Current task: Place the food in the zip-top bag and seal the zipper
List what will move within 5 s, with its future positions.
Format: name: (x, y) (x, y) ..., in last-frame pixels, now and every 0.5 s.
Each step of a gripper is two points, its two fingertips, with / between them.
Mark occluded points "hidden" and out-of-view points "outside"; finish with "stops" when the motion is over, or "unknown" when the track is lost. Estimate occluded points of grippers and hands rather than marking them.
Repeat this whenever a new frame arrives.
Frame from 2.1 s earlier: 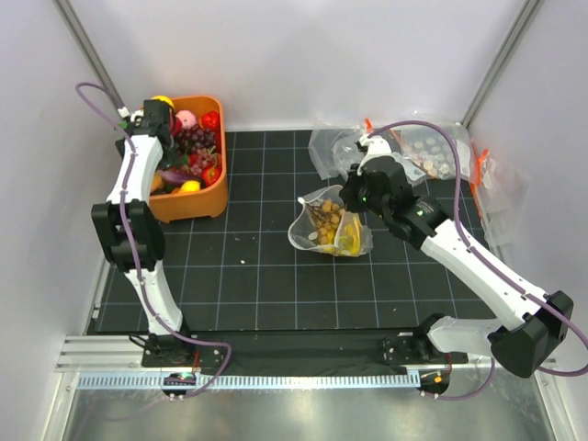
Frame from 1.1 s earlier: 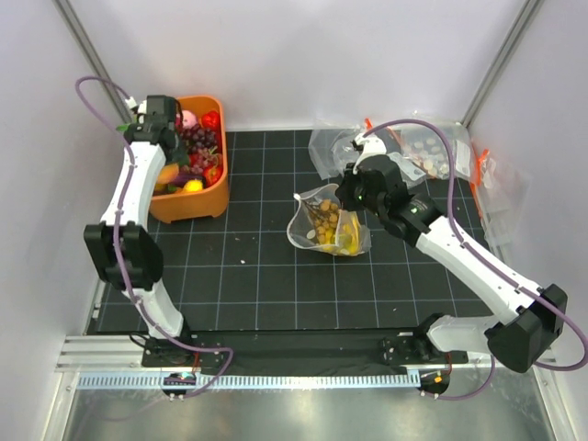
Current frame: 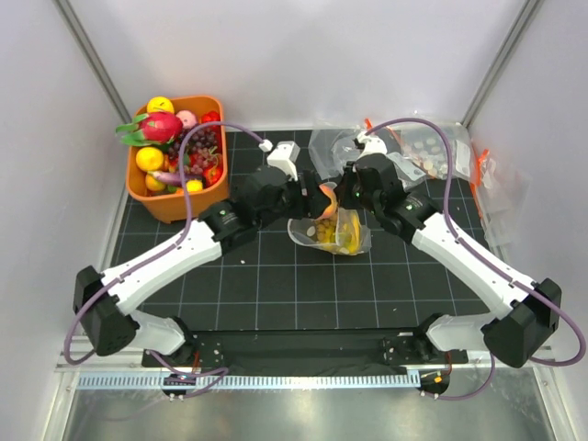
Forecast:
peach: (322, 202) (323, 223) (326, 225) (328, 226) (330, 225) (330, 224) (320, 221) (302, 215) (299, 211) (296, 209) (294, 209)
clear dotted zip-top bag: (329, 220) (329, 220) (332, 220) (335, 220) (331, 218) (325, 215) (317, 215) (299, 208) (297, 204) stops
yellow bananas: (343, 238) (341, 238) (343, 238) (345, 239) (342, 239) (334, 239) (327, 237) (311, 231) (305, 229) (300, 229) (298, 229)
bunch of brown longans: (324, 219) (324, 218) (327, 213) (329, 209) (328, 209) (324, 211) (320, 209) (311, 202) stops
robot's left gripper: (306, 198)/(329, 200) (312, 215)/(339, 218) (293, 212)/(326, 215) (272, 233)/(298, 235) (295, 217)/(295, 217) (304, 210)/(304, 210) (296, 216)/(296, 216) (268, 201)/(268, 201) (273, 188)/(273, 188) stops
robot's right gripper: (336, 191)/(336, 191) (341, 190)/(341, 190) (345, 191)/(345, 191) (346, 190)/(346, 190) (341, 195)/(341, 195) (309, 205)/(310, 205) (314, 189)/(329, 189) (334, 190)/(346, 191) (321, 234)/(332, 233) (319, 246)/(340, 245) (316, 247)/(319, 246)

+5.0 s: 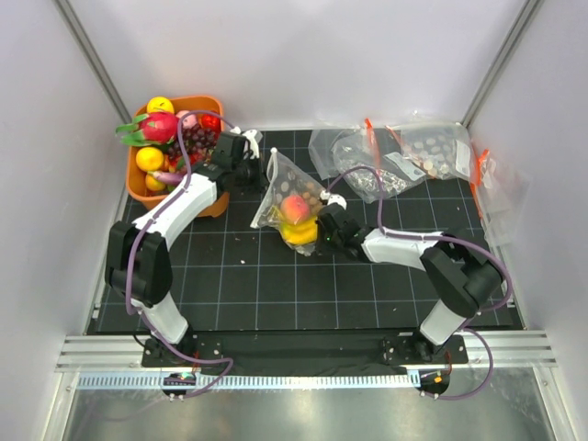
peach: (294, 209) (298, 210) (297, 213) (297, 215) (278, 241) (276, 254) (285, 260) stops
clear dotted zip-top bag: (292, 203) (297, 202) (297, 206) (297, 210) (284, 237) (288, 249) (298, 251) (299, 252) (300, 254) stops
yellow bananas: (298, 229) (309, 227) (309, 229) (310, 232) (278, 261) (270, 269) (282, 269) (287, 267) (290, 268) stops
bunch of brown longans: (311, 200) (313, 201) (312, 203) (311, 204) (301, 244) (306, 261) (317, 264) (320, 266) (321, 268) (320, 271) (320, 274)
robot's left gripper: (273, 190)/(273, 190) (278, 194)/(278, 194) (274, 196)/(274, 196) (274, 195)/(274, 195) (277, 205)/(277, 205) (295, 214)/(295, 214) (304, 218)/(304, 219) (295, 208)/(311, 225) (317, 197)/(335, 228) (324, 213)/(335, 242) (328, 231)/(328, 231)
robot's right gripper: (316, 247)/(318, 247) (293, 270)/(301, 267) (323, 209)/(348, 208) (306, 181)/(326, 186) (301, 255)/(321, 254) (334, 227)/(352, 225) (325, 234)/(336, 227) (333, 233)/(333, 233) (331, 239)/(331, 239) (330, 241)/(330, 241) (330, 244)/(333, 240)

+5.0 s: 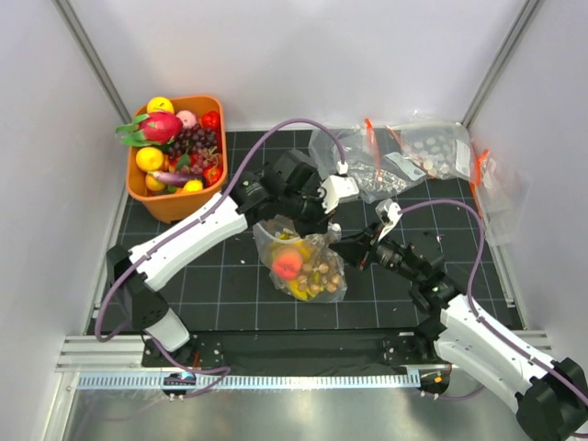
peach: (288, 263) (287, 264) (286, 264) (290, 266) (293, 268) (310, 272) (336, 267) (357, 250) (358, 246) (337, 238) (271, 227)
clear dotted zip-top bag: (300, 258) (300, 261) (300, 263) (303, 264) (304, 263) (319, 262) (343, 254) (361, 237) (363, 231) (344, 223) (277, 213)
yellow bananas: (292, 271) (292, 272) (293, 273) (297, 274) (300, 273) (316, 273) (341, 265) (359, 249) (358, 245) (338, 237) (267, 235)
bunch of brown longans: (320, 275) (318, 277) (316, 280) (321, 282) (325, 279) (343, 272) (368, 257) (384, 239) (383, 235) (365, 226) (296, 216)
robot's left gripper: (327, 231)/(327, 232) (326, 233)/(326, 233) (322, 219)/(329, 242) (330, 222)/(334, 243) (331, 234)/(332, 236) (331, 234)/(331, 236) (324, 223)/(325, 225) (320, 229)/(321, 231) (306, 238)/(308, 239) (283, 227)/(285, 228) (221, 211)/(223, 210)
robot's right gripper: (330, 244)/(334, 240) (329, 237)/(332, 233) (329, 236)/(329, 236) (326, 238)/(326, 238) (326, 240)/(326, 239) (331, 238)/(331, 238) (366, 216)/(366, 216) (404, 200)/(404, 200) (404, 196)/(404, 196) (379, 181)/(379, 181) (309, 172)/(309, 172)

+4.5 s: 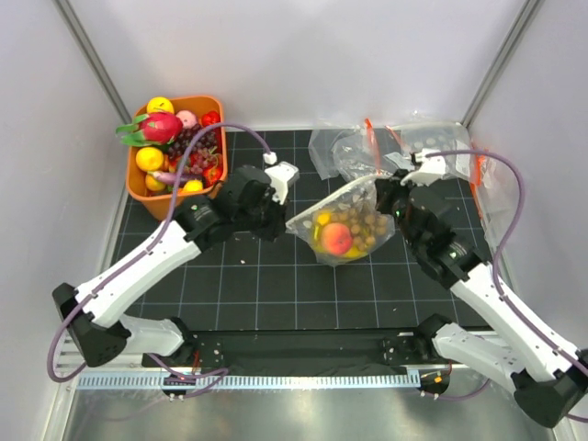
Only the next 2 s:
peach: (336, 238) (271, 227) (245, 217) stops
clear dotted zip-top bag: (344, 222) (277, 213) (251, 208) stops
yellow bananas: (338, 237) (267, 235) (252, 235) stops
bunch of brown longans: (365, 226) (296, 216) (270, 207) stops
robot's left gripper: (283, 227)/(284, 228) (221, 211)/(223, 210) (180, 212)/(214, 203) (183, 229)/(217, 228) (193, 227)/(225, 229)
robot's right gripper: (379, 181)/(379, 181) (309, 172)/(309, 172) (286, 159)/(316, 156) (336, 218)/(365, 210) (350, 243)/(379, 238)

